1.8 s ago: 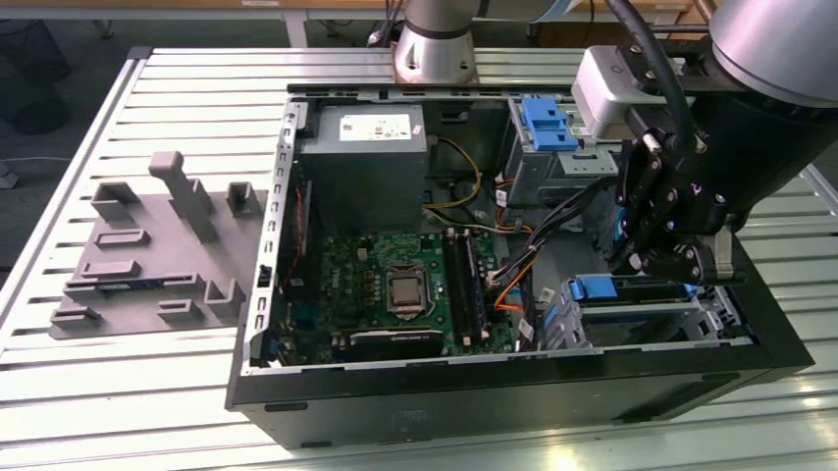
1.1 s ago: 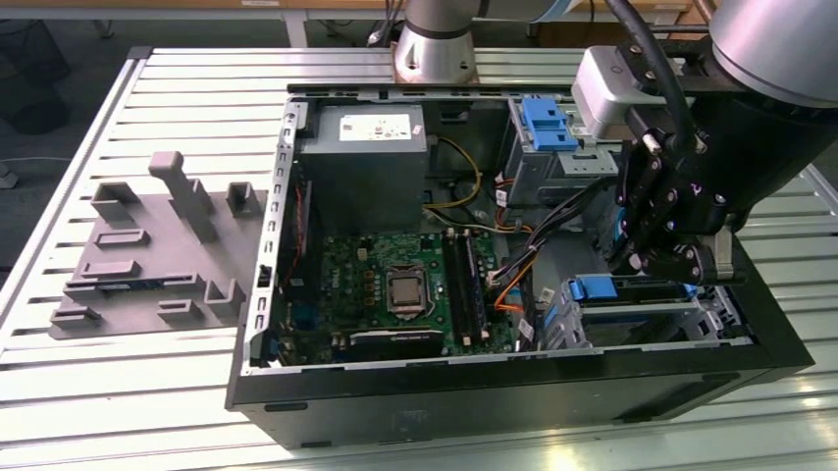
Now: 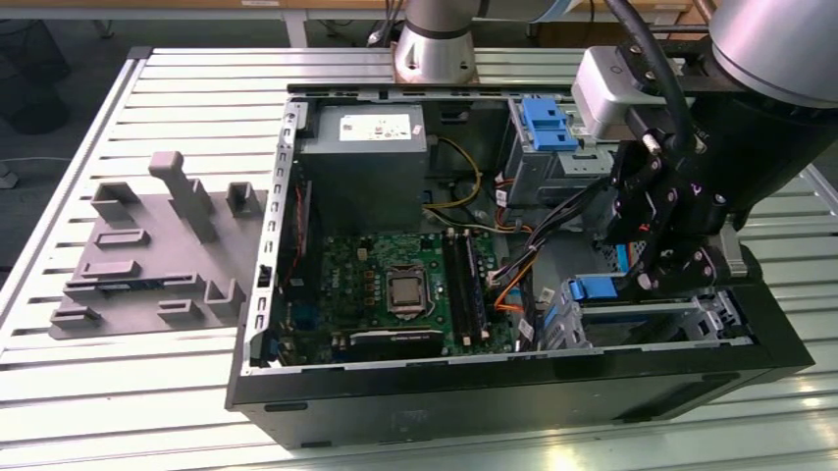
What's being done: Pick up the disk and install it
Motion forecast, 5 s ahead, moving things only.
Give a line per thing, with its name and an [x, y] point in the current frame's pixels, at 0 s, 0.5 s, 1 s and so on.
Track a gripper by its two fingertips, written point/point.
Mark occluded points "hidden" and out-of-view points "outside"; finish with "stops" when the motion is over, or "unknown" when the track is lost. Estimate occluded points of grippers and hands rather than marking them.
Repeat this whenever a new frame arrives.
black robot gripper: [598, 245]/[622, 289] [606, 258]/[614, 274] stops

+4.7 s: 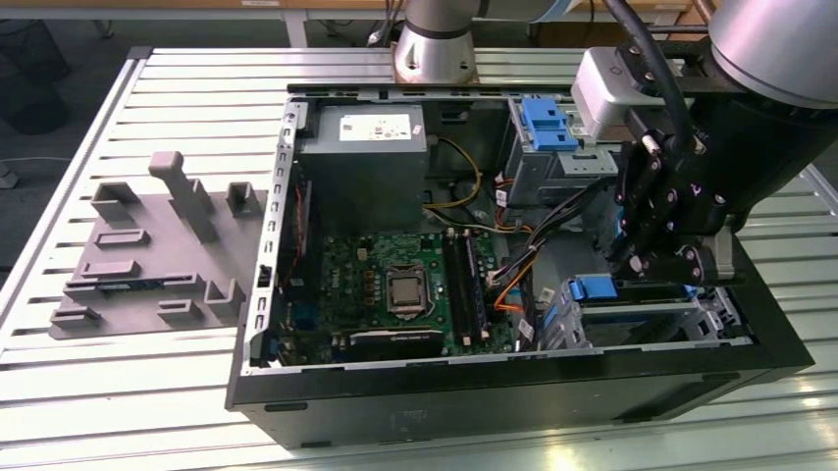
black robot gripper: [606, 259]/[614, 273] [607, 261]/[613, 272] [605, 257]/[615, 275] [601, 250]/[618, 283] [605, 256]/[615, 275] [609, 263]/[611, 268] [614, 263]/[617, 268] [621, 263]/[625, 268] [625, 262]/[629, 267] stops

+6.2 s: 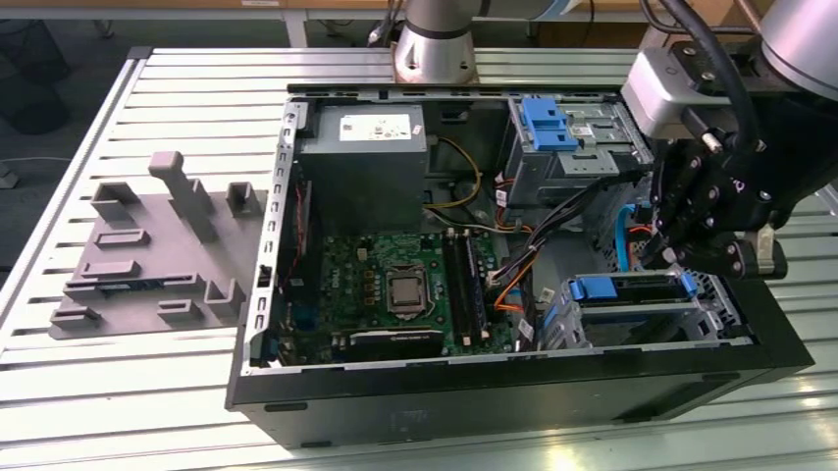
black robot gripper: [639, 259]/[643, 264] [639, 255]/[643, 260] [639, 251]/[643, 256] [639, 247]/[643, 253] [639, 243]/[643, 249] [644, 242]/[648, 247] [647, 237]/[651, 244] stops

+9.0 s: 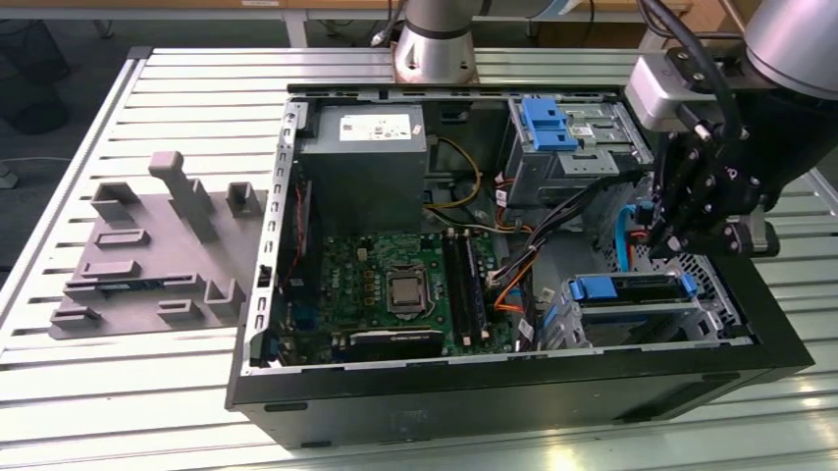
black robot gripper: [639, 239]/[648, 255] [638, 251]/[647, 266] [637, 257]/[646, 271] [636, 261]/[646, 275] stops

